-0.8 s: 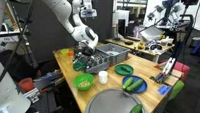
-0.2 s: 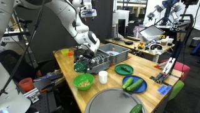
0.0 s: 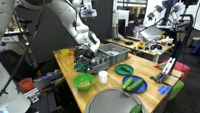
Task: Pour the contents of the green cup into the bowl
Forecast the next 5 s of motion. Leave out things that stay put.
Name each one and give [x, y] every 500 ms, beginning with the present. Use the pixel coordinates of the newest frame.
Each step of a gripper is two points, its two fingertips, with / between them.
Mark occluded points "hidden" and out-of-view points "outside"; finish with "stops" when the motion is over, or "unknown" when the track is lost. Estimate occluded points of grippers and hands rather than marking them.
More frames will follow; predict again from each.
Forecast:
dark green cup: [81, 67] [82, 67] [85, 70] [86, 74] [87, 76] [93, 75] [94, 75] [98, 70] [108, 64] [112, 61] [113, 61]
gripper: [76, 69]/[85, 73] [76, 69]/[86, 73] [80, 72]/[90, 76] [81, 75]/[91, 78] [81, 76]/[92, 77] [87, 75]/[97, 75] [88, 75]/[98, 74] [91, 72]/[100, 71] [102, 64]/[111, 61] [106, 61]/[113, 57] [108, 60]/[113, 57]

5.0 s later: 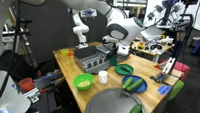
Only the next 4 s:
dark green cup: [113, 61] [112, 64] [112, 65] [112, 66] [111, 68] [109, 70] stops
gripper: [108, 60]/[113, 57] [107, 64]/[112, 60] [108, 65]/[112, 61] [108, 65]/[112, 62] [106, 68]/[110, 65] [104, 69]/[108, 66] [103, 71]/[106, 67] [105, 69]/[109, 64] [106, 65]/[110, 60]

